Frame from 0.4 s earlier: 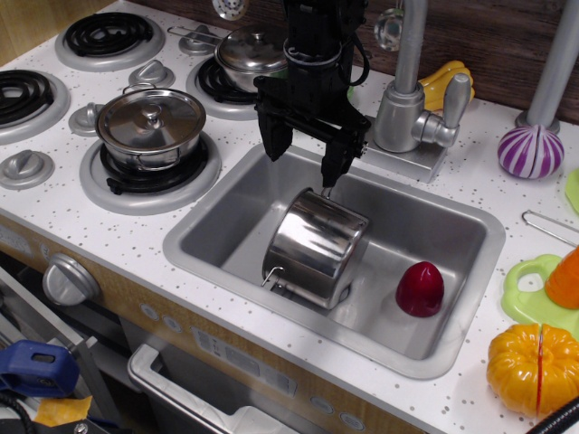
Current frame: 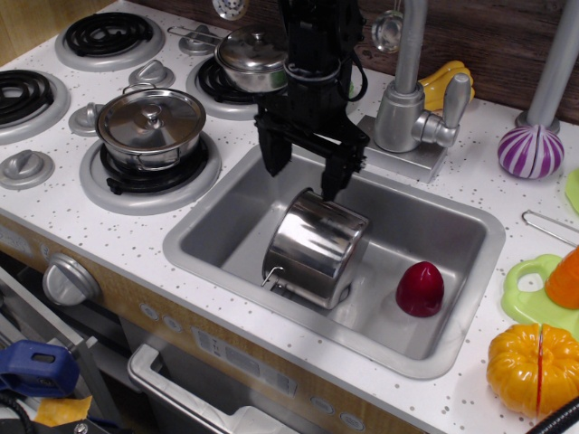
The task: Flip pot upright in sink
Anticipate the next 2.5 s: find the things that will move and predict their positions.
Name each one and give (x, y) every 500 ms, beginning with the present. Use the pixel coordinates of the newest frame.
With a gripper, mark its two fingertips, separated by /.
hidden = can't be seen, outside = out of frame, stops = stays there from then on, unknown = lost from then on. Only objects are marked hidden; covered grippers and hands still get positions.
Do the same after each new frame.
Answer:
steel pot: (316, 248) (316, 248) (316, 248) (316, 248) (319, 250) (337, 254)
black robot gripper: (273, 175)/(328, 200) (272, 186)/(325, 201) (274, 198)/(327, 207) (280, 212)/(337, 219) (294, 217)/(354, 225) (328, 227)/(365, 241)

